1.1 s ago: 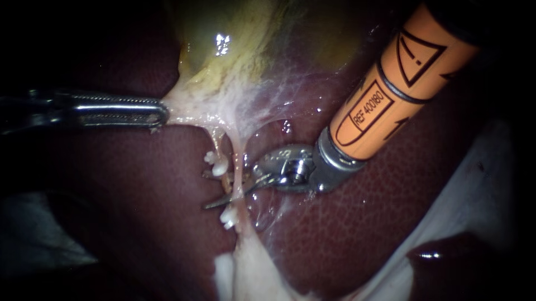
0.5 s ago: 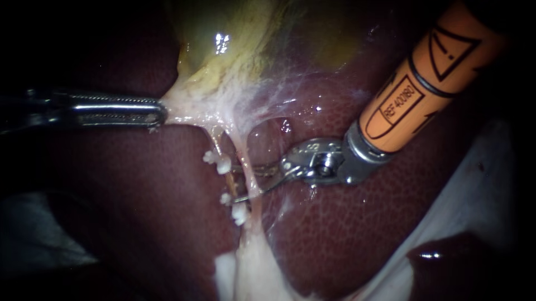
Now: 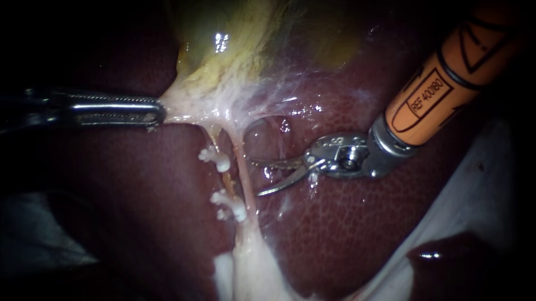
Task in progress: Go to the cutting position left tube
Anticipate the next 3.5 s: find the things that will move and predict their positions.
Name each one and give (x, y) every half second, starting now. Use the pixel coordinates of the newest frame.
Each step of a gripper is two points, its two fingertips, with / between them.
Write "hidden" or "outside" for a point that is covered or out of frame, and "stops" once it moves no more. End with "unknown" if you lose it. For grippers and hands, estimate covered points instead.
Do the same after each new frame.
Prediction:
right gripper: (249, 161)/(253, 196) (245, 167)/(249, 203) (239, 173)/(243, 209) (228, 172)/(232, 206) (227, 170)/(230, 202) (218, 175)/(221, 207) (190, 179)/(195, 212) (173, 171)/(176, 205)

